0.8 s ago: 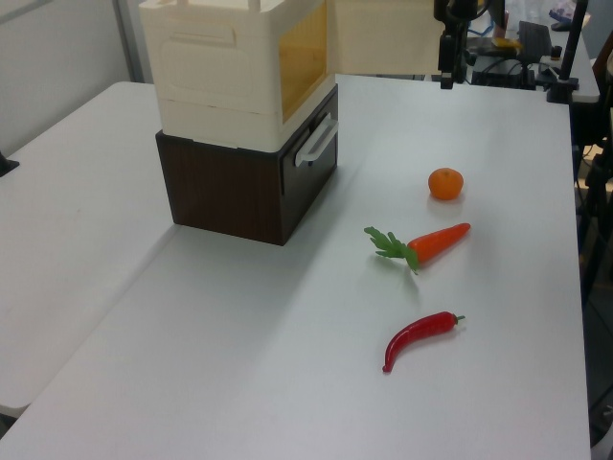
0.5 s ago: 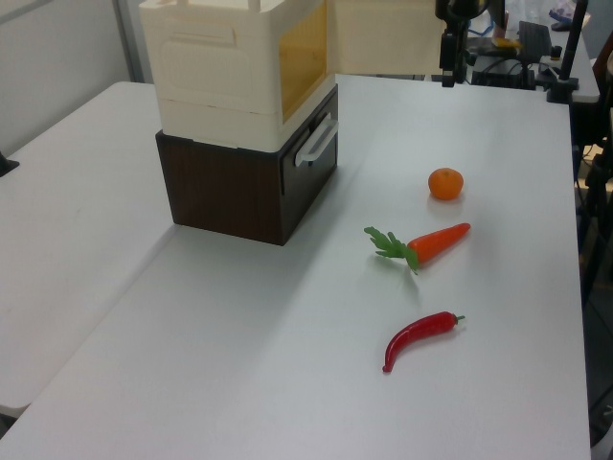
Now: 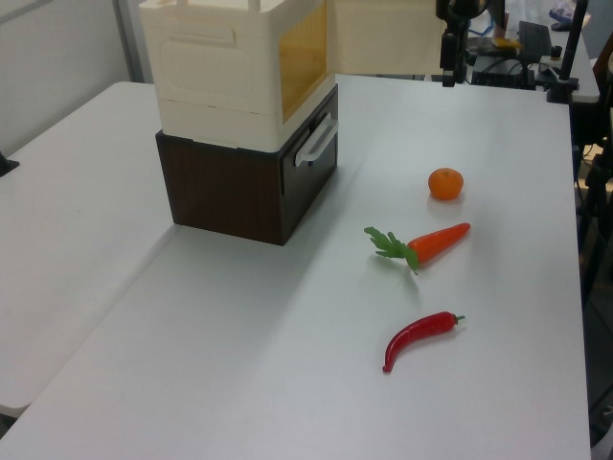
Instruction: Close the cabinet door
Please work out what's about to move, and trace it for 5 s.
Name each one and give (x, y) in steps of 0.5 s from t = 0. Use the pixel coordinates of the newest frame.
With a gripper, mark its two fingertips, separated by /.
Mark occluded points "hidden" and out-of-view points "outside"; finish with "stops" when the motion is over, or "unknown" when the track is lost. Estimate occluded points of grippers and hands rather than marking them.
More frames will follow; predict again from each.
cream cabinet door with orange handle: (396, 34) (396, 34) (396, 34) (396, 34) (396, 34) (396, 34) (396, 34) (396, 34) (385, 43) (351, 57) (305, 62)
gripper: (455, 66)/(448, 86) (456, 66)/(448, 86) (456, 67)/(448, 85) (453, 79)/(450, 85) (445, 52)/(445, 53) outside outside outside (389, 9)/(389, 9) (347, 13)/(347, 13) (331, 19)/(331, 19)

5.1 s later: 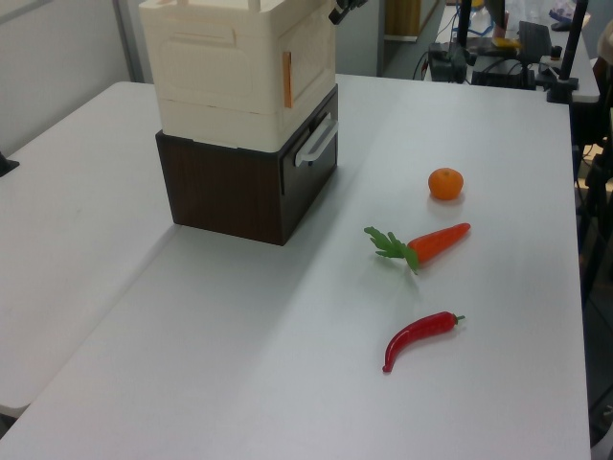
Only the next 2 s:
gripper: (331, 19)/(331, 19) (341, 38)/(340, 38) (387, 62)/(386, 62) (435, 75)/(435, 76) (440, 81)/(438, 86)

